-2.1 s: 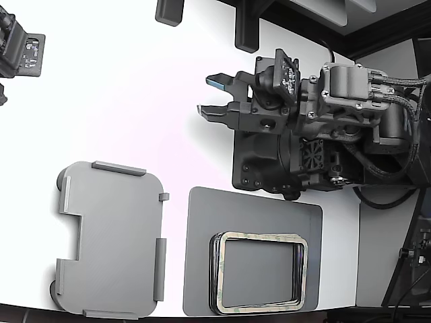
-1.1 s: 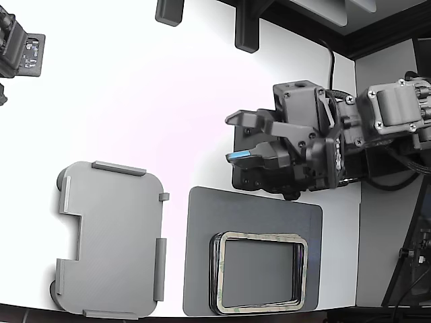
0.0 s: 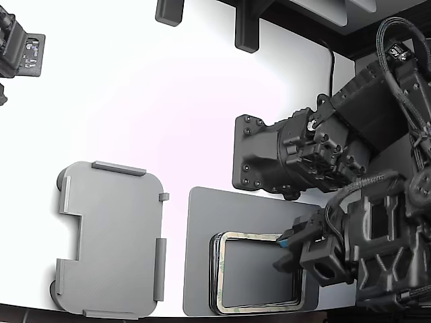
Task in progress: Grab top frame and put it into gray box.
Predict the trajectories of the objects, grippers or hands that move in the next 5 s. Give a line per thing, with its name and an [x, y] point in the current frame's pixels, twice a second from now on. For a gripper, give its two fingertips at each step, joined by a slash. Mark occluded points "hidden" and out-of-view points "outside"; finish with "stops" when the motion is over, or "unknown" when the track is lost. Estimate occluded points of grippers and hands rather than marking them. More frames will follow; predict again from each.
beige rectangular frame: [263, 273] [263, 273] [263, 273] [263, 273] [263, 273] [263, 273] [263, 273] [264, 272] [270, 275] [282, 291] [255, 311]
black robot gripper: [277, 242]/[273, 265] [284, 266]/[280, 290] [287, 283]/[284, 306] [286, 289]/[283, 311] [283, 296]/[281, 316] [279, 299]/[278, 315] [278, 301]/[277, 314] [278, 303]/[278, 313] [283, 307]/[283, 313] [286, 315]/[286, 320] [234, 294]/[233, 301]

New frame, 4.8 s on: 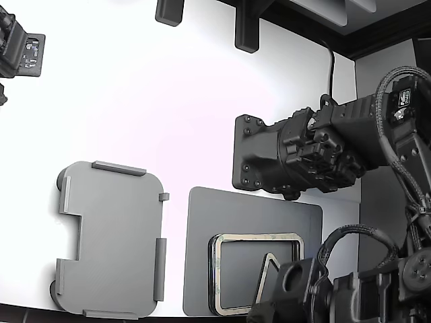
beige rectangular frame: [277, 307] [222, 316] [186, 290] [151, 265] [116, 239] [117, 241] [117, 242] [118, 238] [115, 239] stops
black robot gripper: [252, 314]/[251, 318] [207, 264]/[207, 275] [190, 247]/[190, 256] [173, 230]/[172, 238] [156, 213]/[154, 219] [157, 214]/[155, 221] [157, 215]/[156, 221] [157, 211]/[156, 218] [154, 211]/[152, 218] stops

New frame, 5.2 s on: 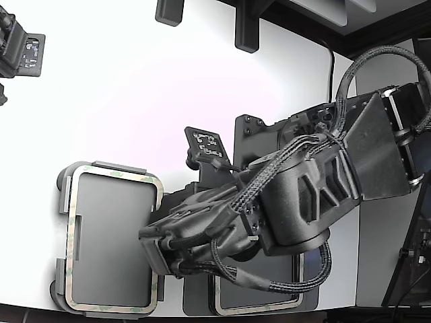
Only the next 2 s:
black robot gripper: [152, 213]/[150, 219] [149, 213]/[155, 219] [136, 196]/[153, 202] [166, 93]/[156, 115] [193, 75]/[182, 103]

